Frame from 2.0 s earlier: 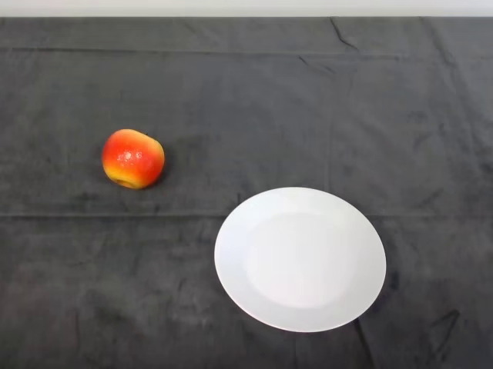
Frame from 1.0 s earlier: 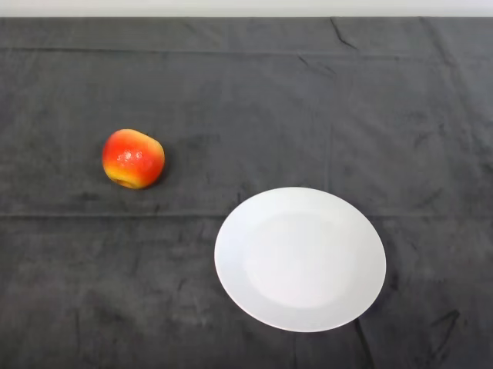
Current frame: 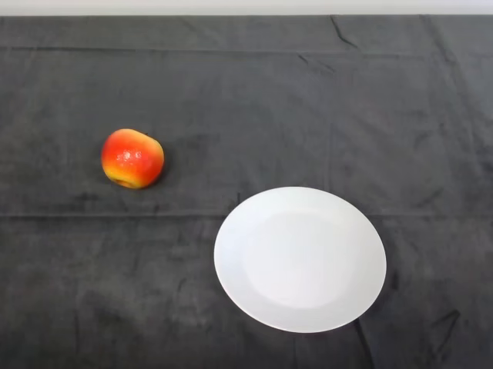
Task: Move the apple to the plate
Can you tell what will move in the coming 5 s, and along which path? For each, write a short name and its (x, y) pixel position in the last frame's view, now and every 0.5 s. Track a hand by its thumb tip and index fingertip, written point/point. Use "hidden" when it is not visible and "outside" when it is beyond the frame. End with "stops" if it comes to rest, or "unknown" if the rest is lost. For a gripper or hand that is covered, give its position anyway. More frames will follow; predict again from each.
red and yellow apple: (133, 158) (133, 158) (132, 158) (130, 158) (132, 156) (130, 154) (136, 152) (154, 161) (163, 176) (165, 170) (200, 125)
black robot hand: outside outside (24, 209)/(0, 100) (82, 211)/(0, 85) (126, 221)/(62, 81) (146, 211)/(99, 68) (163, 229)/(125, 102) (171, 218)/(156, 116) (173, 208)/(176, 144) (174, 201)/(177, 138) (208, 162)/(213, 88)

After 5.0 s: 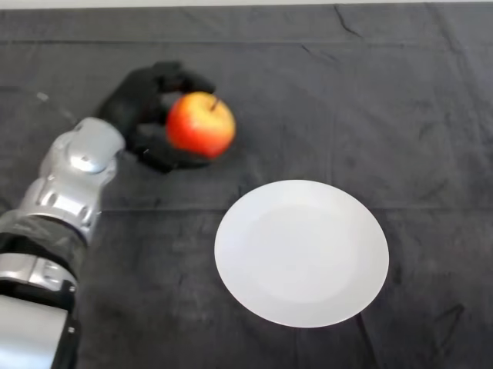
red and yellow apple: (200, 125) (283, 100) (310, 171) (316, 204) (314, 211) (313, 212) (303, 214) stops
black robot hand: (208, 162)/(213, 88) (285, 142)/(307, 55) (307, 212)/(338, 135) (310, 244)/(346, 172) (310, 250)/(345, 179) (309, 251)/(344, 181) (264, 263)/(303, 140) (197, 216)/(224, 65) (109, 203)/(98, 45) (11, 216)/(0, 69) outside

